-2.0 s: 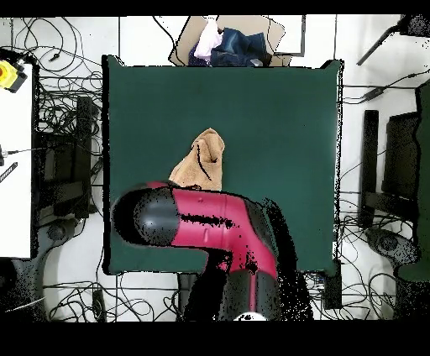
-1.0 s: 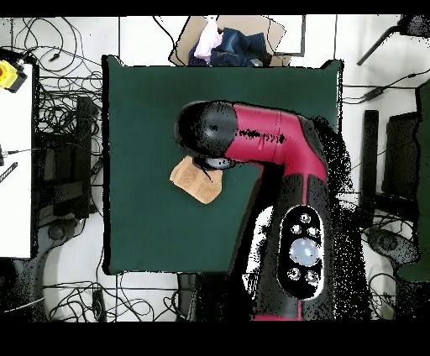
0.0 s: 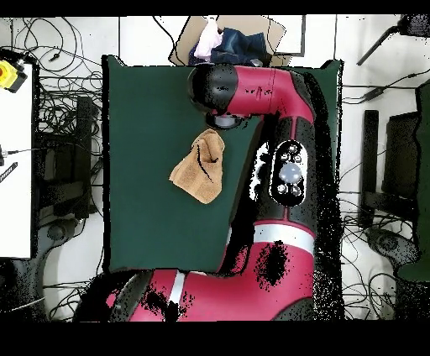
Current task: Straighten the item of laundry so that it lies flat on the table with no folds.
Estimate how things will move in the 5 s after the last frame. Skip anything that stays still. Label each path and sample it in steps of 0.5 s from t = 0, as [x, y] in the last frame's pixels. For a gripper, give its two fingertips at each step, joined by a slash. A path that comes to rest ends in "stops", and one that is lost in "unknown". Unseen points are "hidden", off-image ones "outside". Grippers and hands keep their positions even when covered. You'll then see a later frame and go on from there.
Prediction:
gripper: [227, 116]/[241, 115] [227, 119]/[241, 118] [236, 110]/[250, 110] [232, 105]/[247, 105] [229, 126]/[243, 124] [234, 141]/[248, 139] [244, 143]/[257, 141] [250, 147]/[263, 145] [256, 156]/[269, 152] [242, 150]/[255, 147] [206, 122]/[220, 124]

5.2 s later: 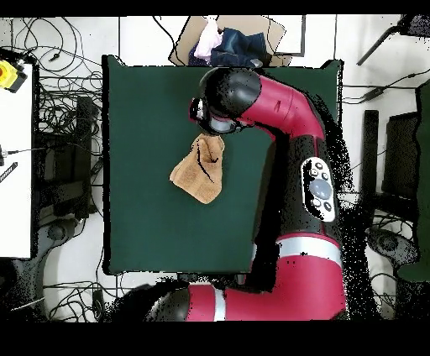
gripper: [201, 118]/[214, 121] [196, 132]/[209, 136] [177, 158]/[190, 160] [166, 177]/[178, 177] [176, 183]/[188, 183] [187, 189]/[200, 190] [191, 196]/[203, 196] [188, 193]/[199, 193] [182, 197]/[194, 196] [183, 198]/[194, 197] [187, 194]/[199, 193]

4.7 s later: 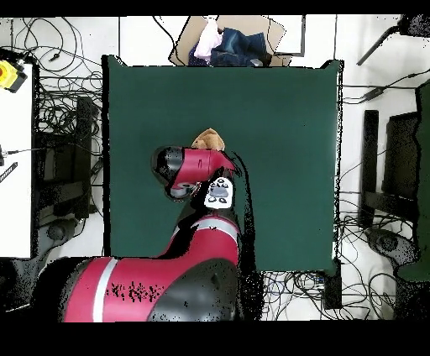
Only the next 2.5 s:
gripper: [184, 197]/[195, 196] [189, 193]/[200, 192] [191, 188]/[202, 187] [193, 174]/[205, 174] [210, 157]/[222, 159] [273, 159]/[285, 161]

